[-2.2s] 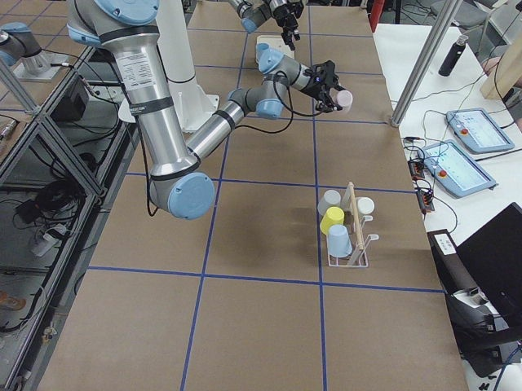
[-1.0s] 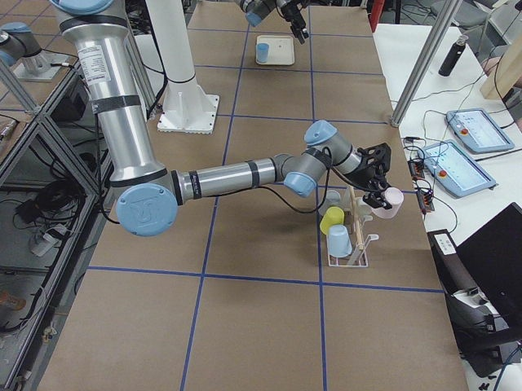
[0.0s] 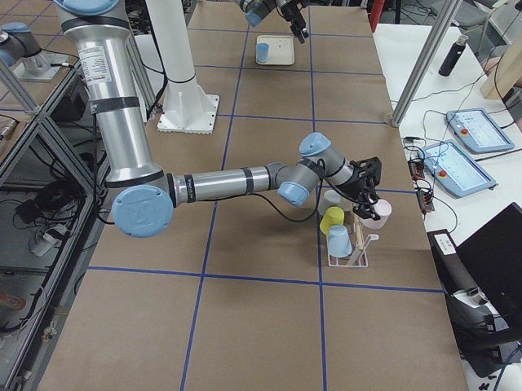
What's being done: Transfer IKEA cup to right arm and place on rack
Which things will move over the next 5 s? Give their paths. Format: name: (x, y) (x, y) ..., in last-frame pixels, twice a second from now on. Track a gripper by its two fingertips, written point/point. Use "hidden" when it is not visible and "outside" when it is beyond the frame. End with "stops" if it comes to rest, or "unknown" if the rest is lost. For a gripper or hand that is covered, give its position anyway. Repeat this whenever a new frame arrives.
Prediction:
pink cup: (377, 213) (376, 216) (374, 219) (372, 222) (370, 225) stops
robot's left gripper: (304, 43)/(307, 38) (304, 43)/(307, 38) (304, 44)/(307, 38) (304, 44)/(307, 39) (304, 44)/(307, 38) (305, 42)/(309, 37) (299, 32)/(301, 34) (282, 30)/(282, 34) (268, 37)/(268, 42) (261, 45)/(261, 48) (263, 47)/(263, 47)
robot's right gripper: (380, 203)/(378, 219) (378, 204)/(377, 220) (377, 207)/(376, 222) (375, 211)/(374, 226) (374, 213)/(373, 230) (375, 207)/(373, 227) (373, 190)/(371, 210) (360, 165)/(356, 187) (338, 153)/(335, 176) (334, 151)/(331, 175) (334, 151)/(331, 175)

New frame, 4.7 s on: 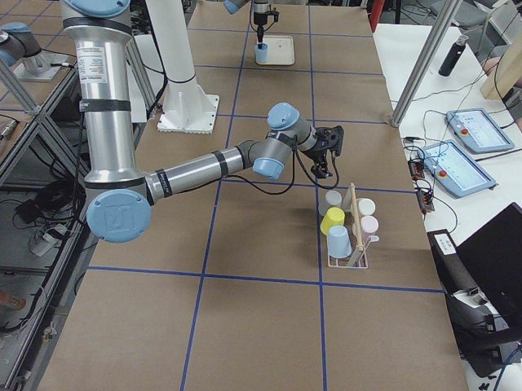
light blue cup: (262, 53) (272, 48) (280, 47) (287, 48) (293, 49) (293, 49) (290, 49) (288, 50) (284, 49) (281, 49) (278, 49)
robot's left gripper: (261, 48)/(260, 49) (268, 42)/(268, 42) (282, 44)/(282, 44) (289, 48)/(289, 48) (290, 50)/(291, 49) (288, 54)/(288, 54) (287, 53)/(287, 52) (284, 53)/(285, 52) (280, 53)/(280, 52) (275, 54)/(275, 53) (274, 54)/(274, 53)
robot's right gripper: (334, 152)/(331, 175) (334, 147)/(330, 171) (325, 126)/(317, 149) (306, 97)/(296, 119) (293, 73)/(283, 94) (293, 56)/(282, 76) (292, 50)/(281, 69) (292, 47)/(281, 65) stops

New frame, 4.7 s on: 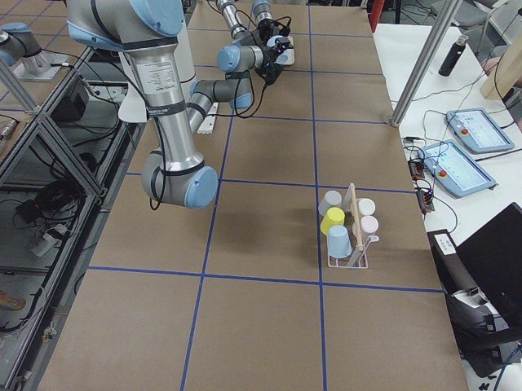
light blue cup: (279, 49) (277, 48) (281, 54) (296, 72) (311, 90) (342, 123) (378, 172) (389, 213) (389, 224) (388, 229) (385, 232)
robot's left gripper: (274, 54)/(275, 54) (274, 54)/(274, 53) (273, 54)/(274, 53) (271, 60)/(278, 45) (278, 61)/(286, 44) (285, 68)/(291, 54) (286, 71)/(292, 57) (287, 74)/(292, 60) stops
robot's right gripper: (292, 47)/(280, 65) (292, 48)/(280, 65) (290, 50)/(282, 63) (292, 50)/(284, 63) (315, 76)/(309, 90) (352, 115)/(348, 131) (393, 164)/(389, 180) (404, 204)/(401, 221) (405, 218)/(402, 235) (402, 219)/(399, 235) (399, 224)/(396, 240)

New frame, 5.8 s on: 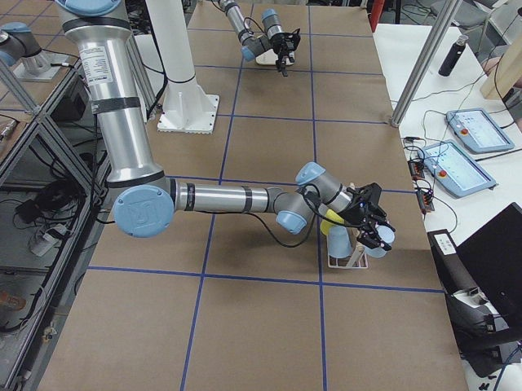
light blue cup: (379, 241) (374, 247) stops
robot's left gripper: (287, 75)/(292, 62) (287, 75)/(293, 62) (288, 74)/(294, 61) (300, 67)/(302, 56) (315, 51)/(314, 49) (323, 23)/(319, 29) (317, 2)/(313, 9) outside/(307, 3) outside outside/(292, 0) outside/(292, 1)
robot's right gripper: (393, 234)/(390, 249) (392, 232)/(388, 248) (392, 218)/(386, 240) (391, 206)/(387, 228) (381, 203)/(381, 227) (355, 215)/(361, 241) (330, 229)/(340, 256) (312, 233)/(323, 261) (302, 224)/(313, 251) (303, 217)/(314, 243) (305, 208)/(316, 234)

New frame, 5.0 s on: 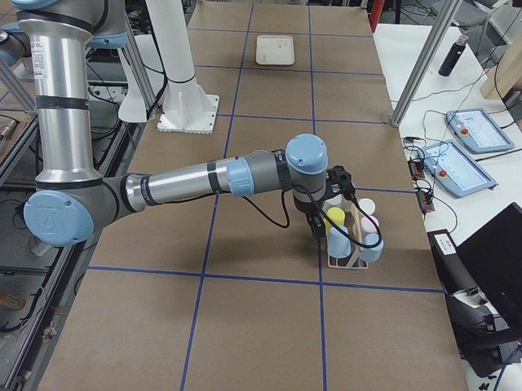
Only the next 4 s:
robot's right gripper: (305, 207)/(316, 234) (292, 210)/(303, 237) (290, 222)/(304, 246) (289, 221)/(301, 244) (287, 222)/(298, 246) stops

